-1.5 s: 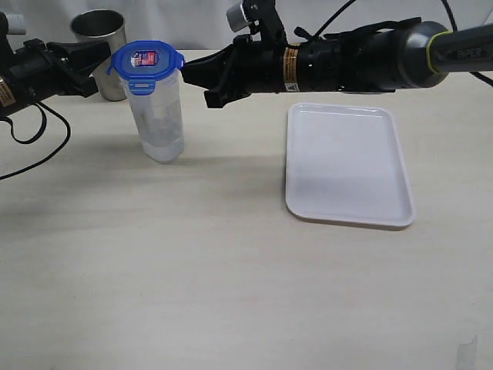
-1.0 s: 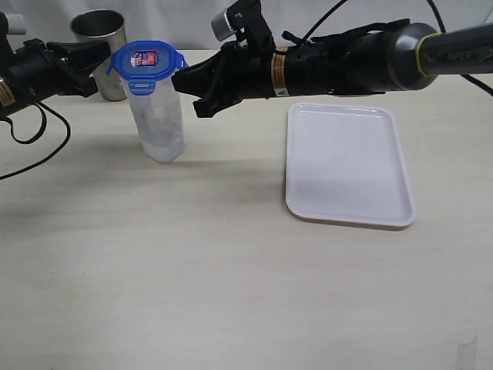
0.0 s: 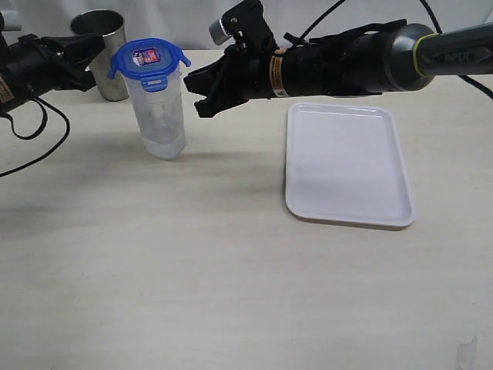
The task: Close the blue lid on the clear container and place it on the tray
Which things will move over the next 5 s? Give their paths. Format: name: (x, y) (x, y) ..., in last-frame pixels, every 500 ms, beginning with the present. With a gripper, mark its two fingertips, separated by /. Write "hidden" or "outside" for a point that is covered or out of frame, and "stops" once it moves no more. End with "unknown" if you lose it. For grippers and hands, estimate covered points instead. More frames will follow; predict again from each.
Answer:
robot's left gripper: (101, 40)/(101, 40) (122, 60)/(122, 60) (125, 65)/(125, 65) (117, 63)/(117, 63) (121, 68)/(121, 68) (123, 72)/(123, 72) (123, 69)/(123, 69) (118, 69)/(118, 69) (118, 67)/(118, 67) (121, 71)/(121, 71) (120, 73)/(120, 73)

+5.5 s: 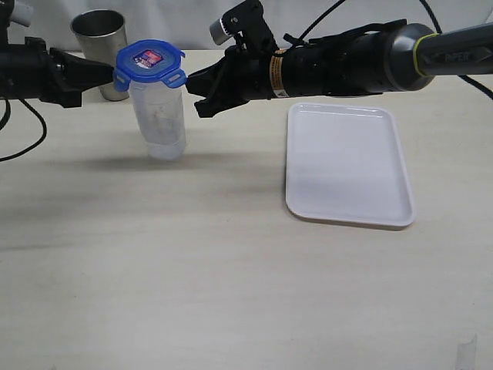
robot's left gripper: (114, 73)/(114, 73) (117, 76)/(117, 76) (122, 79)/(122, 79) (124, 80)/(124, 80) (122, 74)/(122, 74) (116, 84)/(116, 84) (123, 82)/(123, 82) (122, 87)/(122, 87) (109, 92)/(109, 92) (114, 91)/(114, 91) (116, 89)/(116, 89)
robot's right gripper: (186, 86)/(188, 84) (186, 86)/(188, 84) (186, 86)/(188, 84) (189, 87)/(191, 85) (190, 87)/(191, 85) (190, 87)/(191, 85) (190, 87)/(191, 85) (196, 89)/(198, 87) (279, 33)/(281, 31) outside (142, 61)/(144, 60)

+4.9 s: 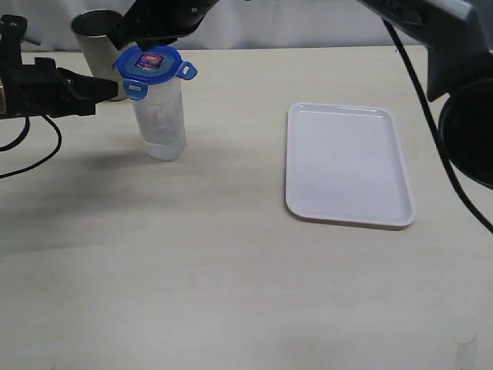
robot's left gripper: (116, 89)/(116, 89) (116, 88)/(116, 88) (127, 85)/(127, 85) (128, 86)/(128, 86) (122, 88)/(122, 88) (145, 97)/(145, 97) (147, 99)/(147, 99) (130, 96)/(130, 96) (119, 103)/(129, 114) (133, 108)/(164, 140) (157, 87)/(194, 119)
robot's right gripper: (142, 49)/(145, 48) (143, 69)/(146, 68) (149, 70)/(152, 68) (150, 70)/(152, 69) (150, 70)/(152, 69) (149, 71)/(151, 69) (149, 70)/(151, 69) (147, 65)/(149, 64) (139, 63)/(146, 58) (136, 57)/(146, 50) (137, 60)/(147, 53)

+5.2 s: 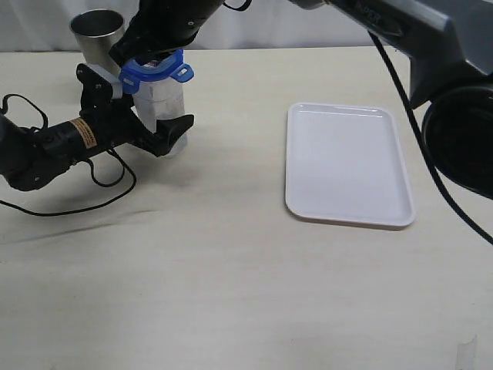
blue lid: (153, 64) (158, 74) (163, 85) (168, 109) (169, 113) (168, 112) (167, 111) (166, 109) (162, 109) (157, 108) (152, 108)
clear plastic container: (160, 108) (164, 119) (169, 131) (173, 149) (173, 153) (173, 152) (172, 151) (171, 150) (168, 149) (165, 147) (163, 146)
robot's left gripper: (152, 90)/(191, 119) (160, 96)/(187, 117) (180, 120)/(196, 150) (190, 140)/(195, 178) (190, 139)/(195, 177) (189, 137)/(196, 175) (189, 135)/(196, 173) (189, 136)/(196, 173) (186, 136)/(194, 173) (183, 135)/(191, 171) (181, 135)/(190, 171)
robot's right gripper: (137, 61)/(147, 53) (139, 65)/(149, 57) (129, 16)/(147, 5) (168, 58)/(191, 43) (185, 86)/(209, 80) (203, 114)/(227, 107) (183, 96)/(207, 90) (179, 109)/(203, 104) (165, 119)/(188, 116) (159, 120)/(177, 119) (148, 116)/(171, 114)

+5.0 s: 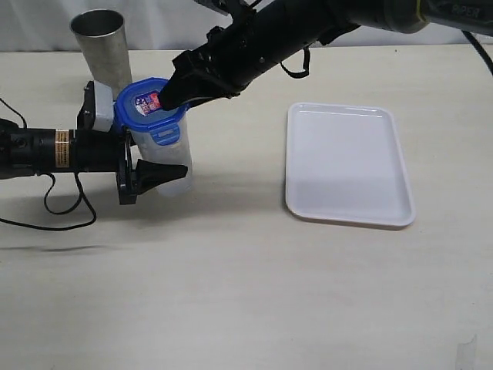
blue lid: (152, 108) (160, 106) (168, 105) (171, 104) (170, 103) (170, 105) (170, 107) (167, 106) (163, 104) stops
clear plastic container: (163, 146) (168, 146) (173, 146) (176, 146) (175, 146) (174, 146) (174, 147) (171, 147) (169, 144) stops
robot's left gripper: (181, 135)/(190, 171) (189, 120)/(198, 157) (191, 133)/(199, 169) (192, 134)/(200, 170) (191, 133)/(200, 170) (191, 133)/(200, 169) (191, 134)/(199, 170) (189, 134)/(198, 169) (186, 133)/(196, 167) (183, 129)/(195, 161) (187, 129)/(198, 162)
robot's right gripper: (148, 116)/(171, 114) (149, 100)/(179, 84) (161, 101)/(200, 82) (166, 85)/(200, 60) (174, 109)/(183, 68) (185, 122)/(188, 88) (185, 144)/(185, 111) (181, 144)/(174, 119) (176, 145)/(170, 127) (171, 136)/(167, 119) (168, 140)/(164, 105)

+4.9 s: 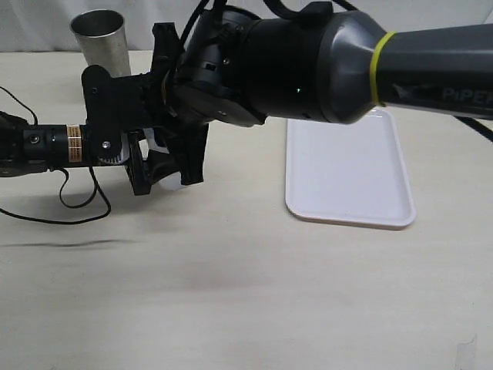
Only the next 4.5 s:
blue lid: (159, 105) (166, 110) (165, 137) (183, 158) (183, 156) (182, 161) (184, 155) (193, 133) (192, 94) (213, 95)
clear plastic container: (165, 142) (171, 145) (167, 147) (183, 162) (183, 160) (182, 164) (184, 161) (190, 149) (188, 130) (191, 127)
robot's left gripper: (185, 129)/(196, 161) (183, 128)/(193, 163) (193, 135)/(193, 180) (211, 145)/(208, 192) (211, 144)/(208, 191) (212, 148)/(207, 195) (212, 151)/(207, 198) (208, 142)/(210, 186) (201, 125)/(211, 161) (194, 127)/(203, 163)
robot's right gripper: (168, 138)/(162, 110) (173, 120)/(180, 83) (145, 64)/(163, 31) (180, 142)/(185, 115) (181, 137)/(186, 110) (179, 153)/(184, 127) (174, 168)/(180, 149) (190, 124)/(197, 106) (159, 87)/(174, 74) (179, 89)/(202, 78)

